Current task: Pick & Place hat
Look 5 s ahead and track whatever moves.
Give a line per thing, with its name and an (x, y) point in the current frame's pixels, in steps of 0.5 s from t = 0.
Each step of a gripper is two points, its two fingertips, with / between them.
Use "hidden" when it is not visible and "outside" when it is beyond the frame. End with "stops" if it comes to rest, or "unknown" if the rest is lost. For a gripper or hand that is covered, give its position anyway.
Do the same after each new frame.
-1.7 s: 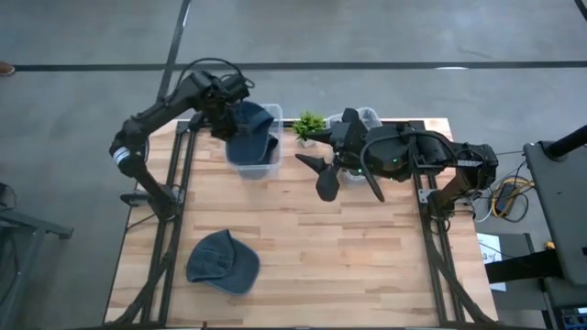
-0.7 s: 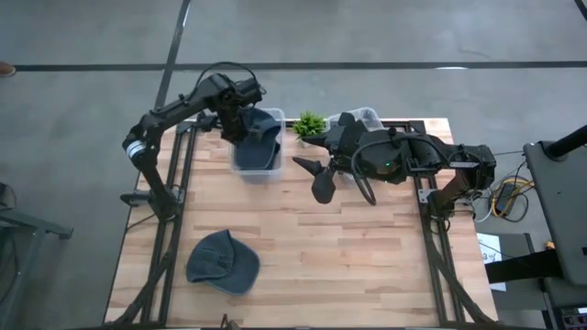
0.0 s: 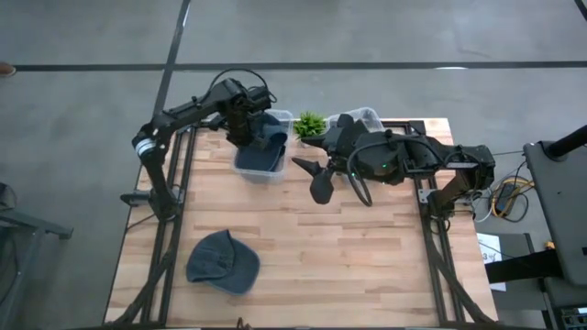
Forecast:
robot's left gripper: (241, 148)/(242, 148) (246, 150)/(251, 152) (241, 139)/(248, 142) (234, 146)/(240, 149) (235, 174)/(239, 179) (245, 197)/(247, 206) (242, 210)/(240, 219) (248, 224)/(245, 232) (245, 236)/(242, 244) (241, 240)/(238, 248) (246, 245)/(244, 251)
robot's right gripper: (293, 159)/(301, 142) (293, 158)/(301, 142) (294, 159)/(301, 142) (295, 160)/(302, 143) (298, 170)/(304, 152) (300, 175)/(306, 158) (300, 176)/(306, 159) (300, 179)/(306, 162) (301, 184)/(306, 166) stops

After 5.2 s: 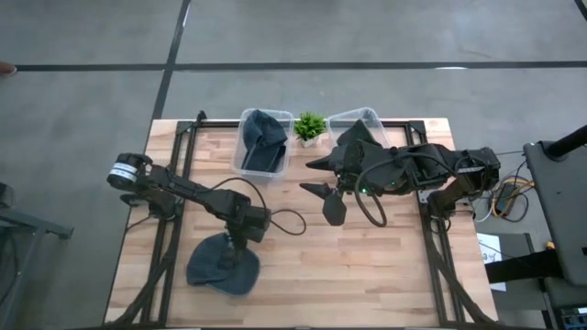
dark blue baseball cap: (223, 264) (233, 268) (244, 258) (250, 236) (257, 221) (264, 226) (266, 236) (271, 237) (270, 235) (275, 202) (282, 135)
robot's left gripper: (245, 247)/(244, 250) (249, 248)/(249, 249) (255, 237)/(255, 237) (251, 213)/(251, 213) (248, 184)/(248, 185) (259, 197)/(259, 197) (261, 205)/(261, 205) (262, 207)/(262, 207) (262, 194)/(263, 203) (245, 162)/(248, 174) (223, 142)/(226, 149)
robot's right gripper: (301, 185)/(306, 167) (301, 184)/(306, 167) (306, 185)/(311, 168) (330, 177)/(334, 161) (328, 188)/(333, 173) (299, 207)/(303, 190) (280, 211)/(284, 196) (274, 216)/(276, 210) (277, 212)/(277, 212) (284, 190)/(284, 190) (310, 133)/(310, 133)

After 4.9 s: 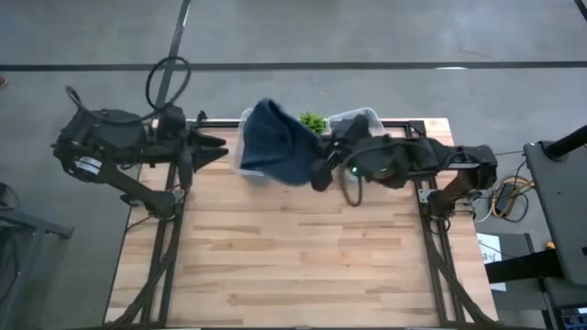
dark blue baseball cap: (282, 145) (284, 96) (277, 90) (273, 87) (267, 91) (261, 91) (245, 83) (216, 69) (226, 77) (254, 97) (262, 111)
robot's left gripper: (225, 142)/(228, 150) (225, 138)/(229, 142) (241, 126)/(246, 127) (248, 125)/(254, 126) (251, 120)/(257, 120) (260, 126)/(262, 127) (251, 118)/(251, 118) (222, 102)/(222, 102) (222, 104)/(222, 104) (242, 120)/(242, 120) (237, 127)/(238, 127)
robot's right gripper: (306, 142)/(306, 142) (319, 104)/(319, 104) (311, 99)/(311, 99) (313, 94)/(313, 94) (306, 99)/(306, 99) (302, 104)/(302, 104) (302, 109)/(306, 105) (311, 132)/(324, 115) (317, 151)/(329, 134) (315, 155)/(327, 138) (314, 158)/(325, 140)

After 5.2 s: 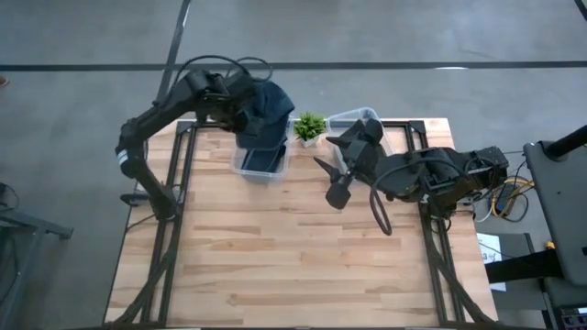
dark blue baseball cap: (263, 116) (268, 129) (267, 140) stops
robot's left gripper: (240, 129)/(241, 129) (249, 140)/(249, 140) (247, 150)/(248, 150) (246, 152)/(247, 153) (242, 149)/(250, 153) (237, 135)/(247, 138) (246, 123)/(247, 124) (249, 117)/(249, 117) (249, 142)/(249, 142) (234, 167)/(234, 167) (230, 186)/(230, 186)
robot's right gripper: (315, 158)/(325, 140) (315, 159)/(326, 140) (316, 159)/(326, 140) (316, 159)/(326, 140) (315, 160)/(325, 143) (316, 161)/(325, 142) (315, 160)/(316, 157) (313, 163)/(313, 163) (355, 156)/(355, 156) (379, 164)/(379, 164) (375, 173)/(375, 173)

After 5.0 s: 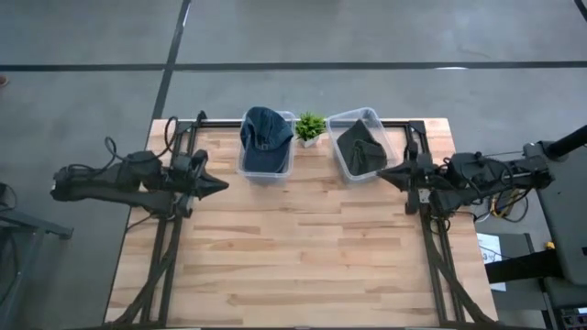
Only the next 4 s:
robot's left gripper: (230, 186)/(230, 186) (228, 195)/(228, 195) (225, 200)/(225, 200) (227, 205)/(227, 205) stops
robot's right gripper: (375, 173)/(375, 173) (376, 183)/(376, 183) (378, 188)/(378, 188) (372, 198)/(372, 198) stops

